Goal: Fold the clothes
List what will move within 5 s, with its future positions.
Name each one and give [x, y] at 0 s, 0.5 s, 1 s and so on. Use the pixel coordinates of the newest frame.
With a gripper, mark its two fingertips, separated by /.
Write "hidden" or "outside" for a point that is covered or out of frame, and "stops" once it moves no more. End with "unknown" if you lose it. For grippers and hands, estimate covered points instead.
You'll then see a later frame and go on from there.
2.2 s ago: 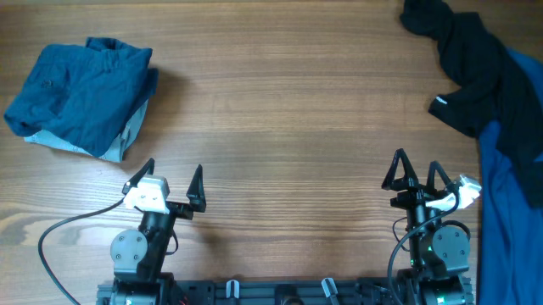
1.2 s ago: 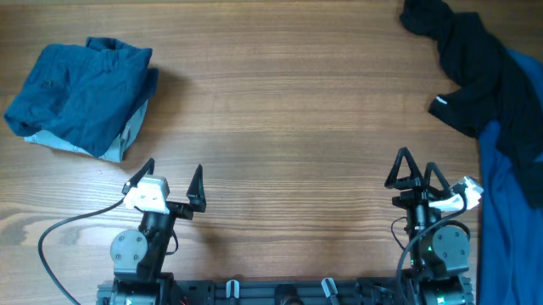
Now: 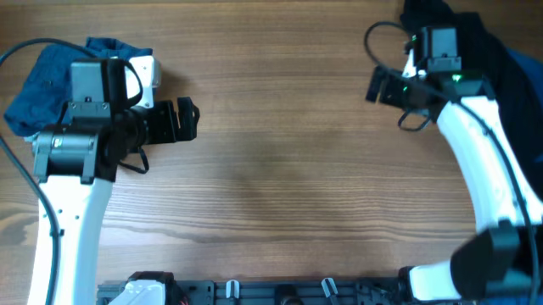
black polo shirt: [492, 89] [491, 90] [489, 91] [445, 106] [373, 130] [371, 133] [370, 134] [363, 135] [354, 135] [350, 136] [350, 136]
bright blue shirt: [514, 185] [514, 185] [514, 185] [506, 181] [492, 174] [492, 174] [492, 174] [497, 180] [503, 188] [505, 190] [508, 194]
robot's left gripper: [150, 116]/[197, 113] [159, 113]/[200, 111] [157, 110]/[202, 108] [151, 110]/[197, 107] [126, 108]/[176, 103] [218, 107]/[243, 112] [301, 137]/[307, 142] [289, 150]/[290, 150] [259, 140]/[259, 140] [243, 124]/[259, 129] [233, 99]/[267, 108]
robot's right gripper: [375, 87]/[417, 99] [432, 83]/[458, 103] [433, 112]/[433, 112] [307, 128]/[308, 128] [242, 187]/[252, 181] [361, 88]/[394, 101] [455, 127]/[456, 127] [484, 132]/[484, 132] outside [476, 139]/[476, 139] [532, 146]/[532, 147]

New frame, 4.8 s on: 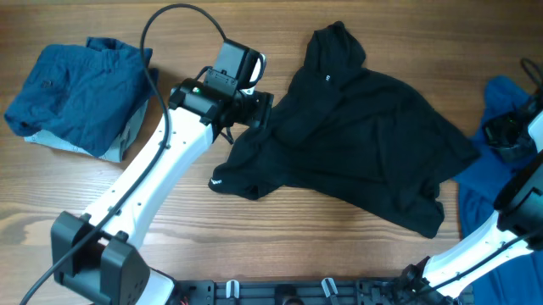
black polo shirt: [350, 136] [350, 136] [350, 136] [349, 135] [344, 133] [335, 133] [331, 132] [331, 132] [314, 137] [304, 139] [302, 130]
robot's left gripper: [233, 99]/[265, 108] [232, 101]/[268, 110] [291, 117]/[309, 132] [293, 127]/[301, 134] [238, 104]/[238, 104] [195, 102]/[217, 96] [195, 149]/[221, 142] [219, 187]/[219, 187] [180, 160]/[180, 160] stops
robot's right gripper: [496, 144]/[496, 144] outside [491, 38]/[498, 56] [450, 70]/[468, 84] [453, 71]/[472, 85] [416, 118]/[433, 133] [411, 136]/[428, 153] [411, 140]/[428, 156] [395, 180]/[410, 197] [376, 182]/[378, 185] [419, 119]/[423, 124]

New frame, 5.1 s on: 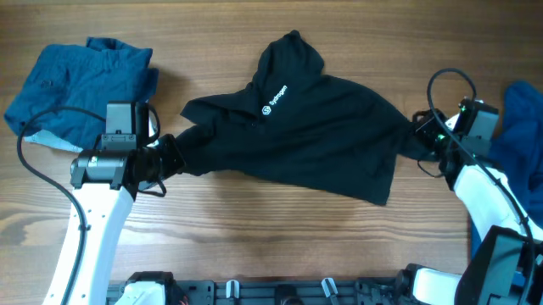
black polo shirt: [301, 129] [301, 129] [301, 129] [298, 125] [278, 142] [270, 148] [305, 118] [277, 175] [297, 83] [279, 125] [269, 146]
robot's left gripper: [176, 160]/[176, 160] [176, 160]/[176, 160] [176, 160]/[176, 159] [177, 157]/[177, 157] [126, 97]/[126, 97] [75, 98]/[75, 98] [154, 26]/[154, 26] [75, 104]/[75, 104] outside outside outside
robot's right gripper: [416, 116]/[428, 131] [380, 186]/[396, 205] [372, 189]/[377, 197] [381, 191]/[382, 191] [471, 112]/[471, 113] [522, 99]/[523, 100] [499, 41]/[499, 41] outside outside outside [536, 38]/[537, 39]

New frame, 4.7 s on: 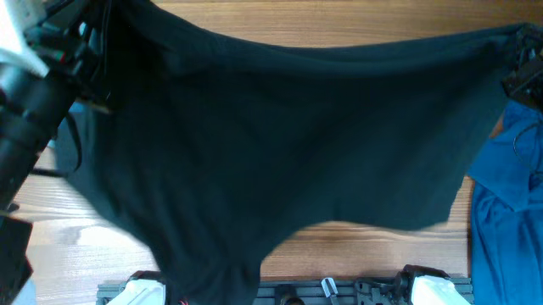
black polo shirt: [271, 142] [267, 148] [271, 150] [300, 140] [297, 141] [297, 141] [297, 141] [298, 141] [310, 139] [322, 140] [322, 140]
robot's left gripper: outside [112, 35]/[112, 35] [113, 5]/[113, 5] [183, 5]/[223, 7] [151, 23]/[198, 23] [122, 98]/[178, 92] [185, 145]/[208, 139] [193, 141]/[205, 138] [188, 142]/[210, 136] [183, 147]/[209, 139] [193, 157]/[211, 147]
robot's right gripper: [524, 30]/[524, 31] [532, 62]/[532, 63] [515, 69]/[516, 69] [406, 35]/[425, 47] [455, 54]/[477, 69] [470, 96]/[502, 114] [432, 130]/[432, 130] [391, 116]/[391, 116] [424, 127]/[425, 127] [428, 118]/[437, 130] [431, 92]/[443, 105]

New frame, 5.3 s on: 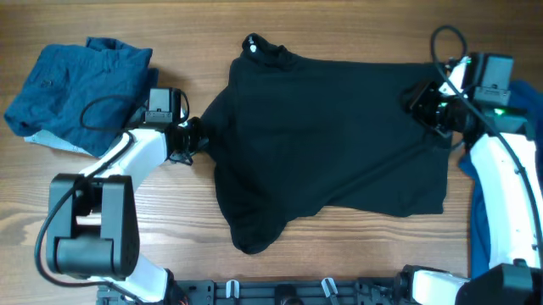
black polo shirt: [322, 140] [321, 142] [316, 147] stops
robot's left gripper: [199, 145]/[207, 141] [196, 167]/[196, 167] [170, 180]/[180, 173] [188, 126]/[188, 126] [207, 136]/[207, 136] [180, 143]/[180, 143] [158, 125]/[184, 116] [179, 163]/[200, 156] [222, 236]/[240, 232] [239, 272]/[256, 271] [246, 266]/[246, 266]
robot's right gripper: [399, 96]/[414, 108] [387, 122]/[396, 128] [400, 127]/[402, 128] [401, 128]/[403, 130] [388, 113]/[390, 115] [385, 114]/[386, 115] [375, 105]/[390, 114] [400, 96]/[425, 109] [395, 115]/[419, 130] stops

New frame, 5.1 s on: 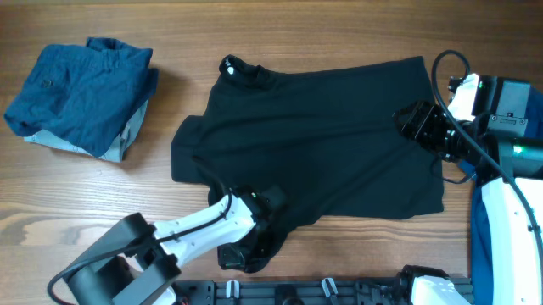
black polo shirt: [312, 148] [313, 139] [314, 134] [314, 133] [316, 132] [317, 131] [317, 128] [314, 123] stops
robot's left gripper: [244, 268]/[244, 268] [215, 200]/[215, 200] [217, 170]/[217, 170] [217, 170]/[217, 170] [218, 169]/[218, 169] [217, 171]/[217, 171] [212, 174]/[212, 174] [222, 158]/[222, 158] [228, 139]/[229, 139] [193, 143]/[233, 138] [227, 149]/[227, 149]
robot's right gripper: [395, 116]/[419, 131] [398, 115]/[423, 130] [400, 125]/[428, 143] [421, 163]/[440, 184] [399, 199]/[414, 218] [407, 194]/[408, 194] [438, 177]/[438, 178] [441, 152]/[441, 152] [420, 109]/[420, 109] [416, 100]/[426, 117] [379, 129]/[384, 133]

